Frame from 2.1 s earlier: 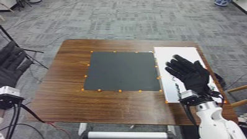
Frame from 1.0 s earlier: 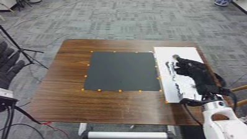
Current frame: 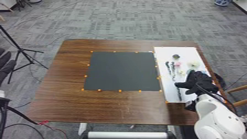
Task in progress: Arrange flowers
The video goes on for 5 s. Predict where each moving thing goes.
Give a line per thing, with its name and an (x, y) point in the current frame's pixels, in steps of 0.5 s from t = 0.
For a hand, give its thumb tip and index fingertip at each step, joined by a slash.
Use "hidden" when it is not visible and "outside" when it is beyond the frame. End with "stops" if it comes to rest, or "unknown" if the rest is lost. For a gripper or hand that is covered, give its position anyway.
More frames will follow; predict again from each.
narrow green leafy sprig: (178, 92) (178, 92) (178, 92) (177, 92) (165, 87) (148, 77) (126, 70) hidden hidden hidden hidden
left black-gloved robot hand: (0, 53)/(0, 45) (0, 54)/(0, 46) (0, 55)/(0, 46) (0, 56)/(0, 47) (0, 58)/(0, 50) (0, 62)/(0, 53) (0, 64)/(0, 55) (0, 62)/(0, 53) (0, 60)/(0, 52) stops
right black-gloved robot hand: (186, 93)/(175, 84) (183, 98)/(175, 93) (179, 97)/(173, 93) (177, 95)/(174, 92) (167, 89)/(163, 86) (150, 80)/(146, 76) (128, 73)/(124, 69) (111, 79)/(108, 74) (103, 81)/(102, 77) (101, 84)/(99, 79) (100, 84)/(98, 80)

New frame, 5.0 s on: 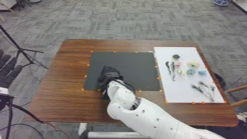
branched green sprig: (205, 90) (205, 90) (205, 90) (205, 90) (205, 90) (205, 90) (205, 91) (204, 91) (200, 86) (179, 76) (148, 72)
right black-gloved robot hand: (100, 84)/(98, 80) (110, 81)/(105, 72) (160, 66)/(154, 56) (202, 76)/(195, 71) (209, 88)/(202, 84) (211, 93)/(205, 90) (210, 93)/(206, 90) (209, 93)/(206, 90) (207, 92)/(204, 87) (188, 83)/(183, 78) (155, 76)/(151, 73)

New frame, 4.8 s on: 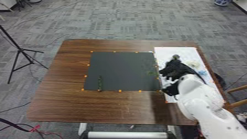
branched green sprig: (156, 71) (135, 74) (115, 78) (115, 79) (116, 81) (116, 82) (118, 81) (118, 80) stops
right black-gloved robot hand: (164, 76)/(160, 72) (142, 77)/(138, 74) (120, 79)/(117, 75) (120, 83)/(116, 79) (120, 86)/(115, 82) (121, 90)/(114, 85) (121, 91)/(113, 86) (120, 91)/(111, 88) (117, 91)/(109, 86) (117, 91)/(108, 87) (119, 91)/(109, 87)

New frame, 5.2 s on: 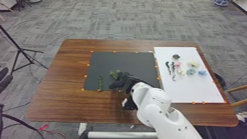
short dark green leafy stem: (168, 68) (168, 68) hidden (168, 68) (168, 68) hidden hidden hidden hidden (172, 72) (168, 73)
long thin dark green stem: (173, 71) (173, 71) (173, 71) hidden hidden hidden hidden hidden hidden hidden (167, 75)
pink flower: (178, 64) (178, 64) (178, 64) hidden hidden hidden hidden hidden hidden (183, 66) (183, 66)
left black-gloved robot hand: (0, 69)/(0, 61) (0, 70)/(0, 62) (0, 72)/(0, 64) (0, 75)/(0, 66) (0, 75)/(0, 66) stops
right black-gloved robot hand: (120, 91)/(110, 87) (132, 83)/(122, 78) (155, 71)/(147, 67) (167, 71)/(163, 68) (167, 75)/(166, 71) (166, 76)/(169, 72) (166, 78)/(167, 73) (166, 75)/(166, 68) (168, 78)/(168, 72) (169, 81)/(169, 76) (168, 80)/(167, 76)

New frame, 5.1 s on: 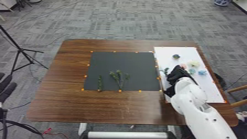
short dark green leafy stem: (167, 74) (154, 76) (140, 77) stops
long thin dark green stem: (167, 75) (153, 74) (139, 74) (137, 76) (138, 78) (139, 81) stops
right black-gloved robot hand: (168, 80)/(166, 76) (156, 82)/(154, 78) (144, 85)/(141, 80) (143, 85)/(139, 80) (145, 85)/(139, 79) (147, 86)/(140, 78) (147, 89)/(142, 79) (146, 90)/(139, 82) (148, 89)/(142, 80) (156, 86)/(153, 76) (169, 83)/(167, 75)

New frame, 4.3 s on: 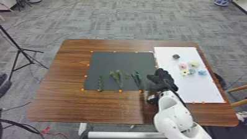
small pale yellow flower: (185, 73) hidden hidden (184, 73) (183, 73) (181, 75) (160, 70) (139, 66) (120, 65) (102, 70) (88, 74)
teal flower: (191, 71) hidden hidden hidden hidden hidden hidden hidden (187, 79) stops
left black-gloved robot hand: (0, 76)/(0, 67) outside outside outside outside outside outside outside (0, 68)/(0, 60) stops
right black-gloved robot hand: (151, 88)/(147, 76) (164, 84)/(161, 75) (177, 81)/(175, 74) (182, 79)/(181, 74) (182, 80)/(181, 75) (180, 81)/(180, 76) (161, 75)/(161, 70) (141, 69)/(141, 63) (123, 68)/(122, 61) (106, 73)/(103, 67) (92, 78)/(90, 70)

